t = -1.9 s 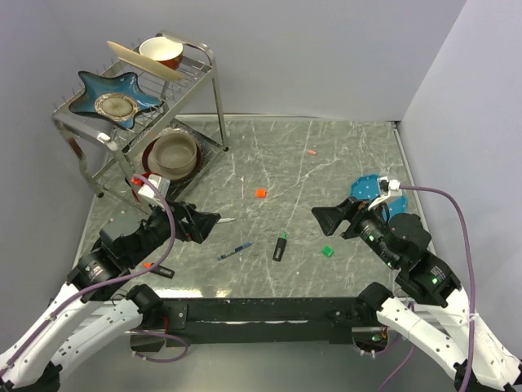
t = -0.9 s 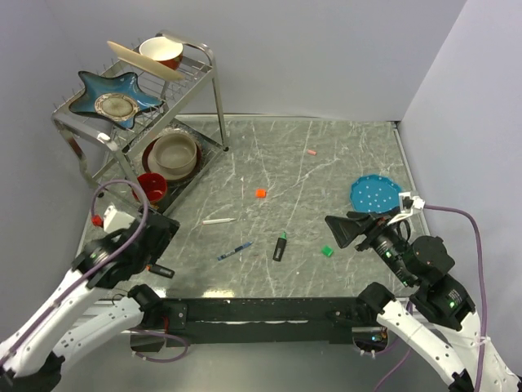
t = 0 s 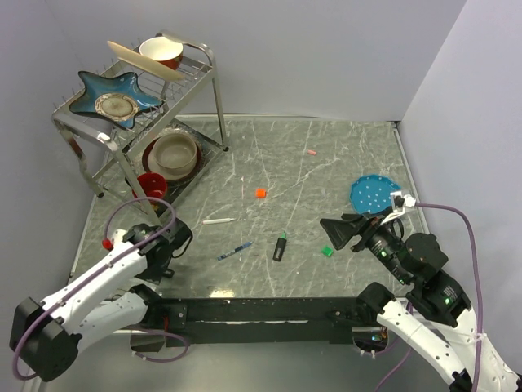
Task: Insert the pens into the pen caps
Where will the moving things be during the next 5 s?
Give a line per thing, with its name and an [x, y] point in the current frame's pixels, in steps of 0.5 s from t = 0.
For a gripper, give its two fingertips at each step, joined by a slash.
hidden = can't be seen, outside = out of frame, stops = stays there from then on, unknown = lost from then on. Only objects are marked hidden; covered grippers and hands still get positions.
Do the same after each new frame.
black highlighter with orange tip: [160, 270] [160, 270] [161, 268] [195, 239] [236, 239] [247, 240] [250, 240] [254, 240] [250, 242] [242, 233] [218, 216]
robot's left gripper: [153, 274]/[163, 252] [158, 278]/[164, 266] [163, 268]/[164, 267] [189, 236]/[191, 234] [237, 246]/[239, 246] [247, 245]/[248, 245] [246, 244]/[252, 248] [254, 251]/[253, 257] [253, 258]/[253, 260] [248, 249]/[249, 251] [225, 227]/[227, 229]
robot's right gripper: [322, 217]/[341, 214] [319, 220]/[338, 215] [321, 221]/[341, 217] [306, 220]/[323, 219] [271, 216]/[288, 220] [245, 226]/[259, 228] [243, 232]/[247, 232] [243, 234]/[244, 231] [238, 239]/[238, 235] [248, 231]/[256, 221] [265, 190]/[283, 190]

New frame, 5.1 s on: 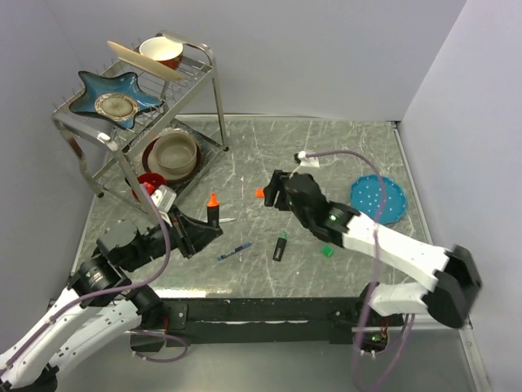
black highlighter with orange tip: [213, 212] [202, 218] stops
orange pen cap: [260, 193] hidden hidden hidden hidden hidden hidden hidden [281, 209] stops
robot's left gripper: [220, 227]/[222, 229] [208, 230]/[210, 232] stops
robot's right gripper: [266, 189]/[284, 190] [251, 188]/[267, 190] [255, 192]/[270, 193] [258, 191]/[271, 191] [257, 193]/[264, 190] [280, 206]/[284, 199] [286, 215]/[288, 207] [281, 214]/[283, 203] [278, 196]/[287, 185] [285, 191]/[296, 196] [283, 197]/[293, 204]

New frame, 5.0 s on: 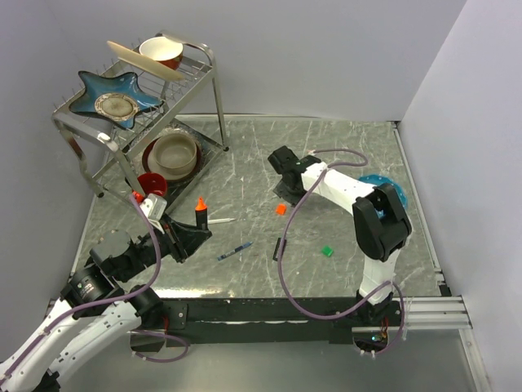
black highlighter with orange tip: [201, 216] [201, 216] [201, 216] [201, 216] [219, 218] [231, 225] [237, 226] [240, 226] [239, 227] [237, 228] hidden
orange pen cap: [281, 209] [280, 209] [280, 210] [280, 210] [282, 213] [279, 205] hidden hidden hidden [238, 215] hidden
robot's left gripper: [208, 229]/[210, 231] [208, 229]/[211, 231] [208, 229]/[211, 231] [208, 229]/[210, 231] [219, 230]/[221, 231] [235, 240]/[237, 241] [241, 240]/[243, 241] [244, 240]/[245, 241] [243, 241]/[245, 242] [241, 242]/[243, 242] [240, 248]/[242, 249]
robot's right gripper: [283, 197]/[294, 205] [279, 203]/[290, 210] [277, 203]/[288, 210] [279, 206]/[287, 210] [282, 208]/[289, 212] [281, 203]/[287, 205] [256, 195]/[264, 196] [245, 197]/[253, 198] [240, 193]/[248, 194] [235, 205]/[243, 205] [233, 215]/[241, 216]

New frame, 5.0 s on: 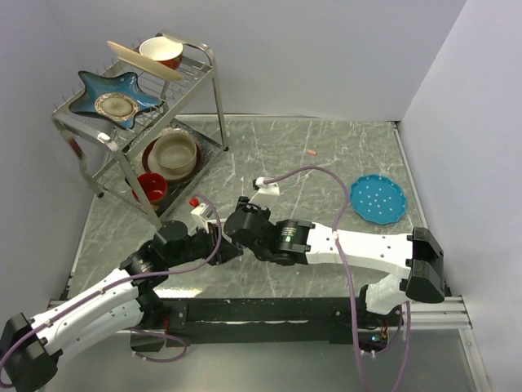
black highlighter with orange tip: hidden hidden hidden hidden [234, 247] [236, 250] [246, 253] [250, 252] stops
orange pen cap: hidden hidden hidden hidden [236, 229] [236, 236] [249, 240] [253, 240] stops
robot's left gripper: [240, 249]/[242, 250] [241, 249]/[242, 250] [239, 238]/[240, 240] [240, 255]/[240, 258] [241, 263]/[240, 265] [243, 263]/[243, 266] [249, 263]/[249, 266] [253, 260]/[253, 263] stops
robot's right gripper: [233, 216]/[241, 217] [230, 220]/[242, 221] [232, 224]/[254, 220] [249, 224]/[265, 207] [231, 233]/[239, 217] [232, 226]/[232, 226] [245, 234]/[246, 232] [249, 233]/[251, 231] [251, 236]/[253, 234] [252, 233]/[254, 231] [251, 239]/[252, 237]

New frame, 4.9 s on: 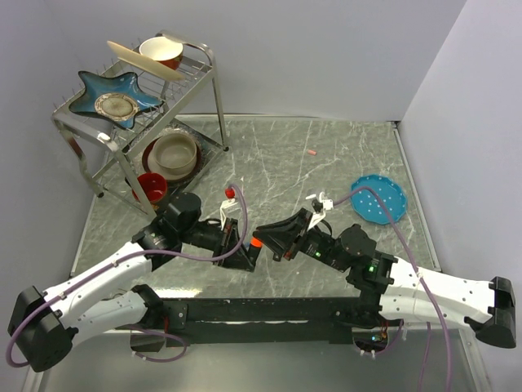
black highlighter with orange tip: [254, 252] [251, 252] [254, 235] [255, 217] [257, 202] [262, 205] stops
orange pen cap: [257, 240] [256, 243] [257, 225] [258, 206] [260, 190] [265, 194] stops
black highlighter with green tip: [280, 247] [280, 247] [280, 247] [280, 247] [280, 247] [280, 247] [280, 247] [280, 247] [280, 247] [280, 247] [265, 232]
robot's left gripper: [254, 263]/[254, 265] [248, 261]/[249, 262] [258, 218]/[259, 219] [253, 199]/[256, 199] [254, 214]/[257, 214] [243, 210]/[264, 210] [217, 199]/[241, 201] [205, 220]/[227, 224] [204, 225]/[225, 231] [204, 230]/[226, 238] [219, 233]/[238, 240]
robot's right gripper: [251, 238]/[253, 236] [251, 241]/[253, 239] [275, 250]/[285, 245] [297, 246]/[315, 243] [297, 248]/[316, 245] [294, 248]/[313, 247] [289, 236]/[310, 239] [274, 237]/[292, 240] [273, 241]/[287, 244] [278, 241]/[285, 243] [263, 229]/[271, 231]

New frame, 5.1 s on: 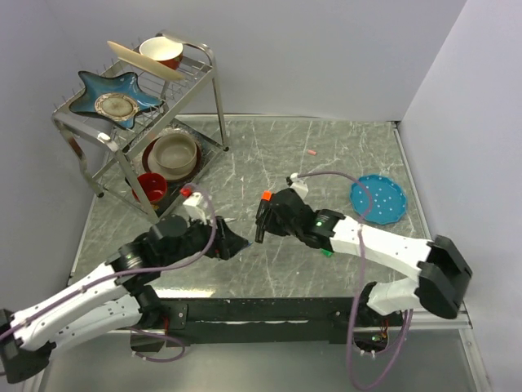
black highlighter with green tip: [261, 228] [256, 222] [255, 223] [241, 220] [219, 214] [215, 217] stops
green pen cap: [327, 251] hidden hidden hidden [327, 251] [327, 251] [326, 251] [325, 252] [324, 252] [316, 245] [313, 243]
robot's left gripper: [228, 235]/[247, 241] [244, 232]/[260, 236] [260, 232]/[261, 233] [244, 228]/[246, 228] [221, 224]/[223, 225] stops
robot's right gripper: [258, 221]/[265, 223] [254, 216]/[260, 218] [252, 219]/[259, 221] [287, 213]/[298, 219] [325, 235]/[332, 246] [332, 237]/[337, 251] [329, 246]/[334, 260] [328, 246]/[332, 258] [323, 245]/[330, 257] [313, 234]/[322, 244] [310, 230]/[320, 239]

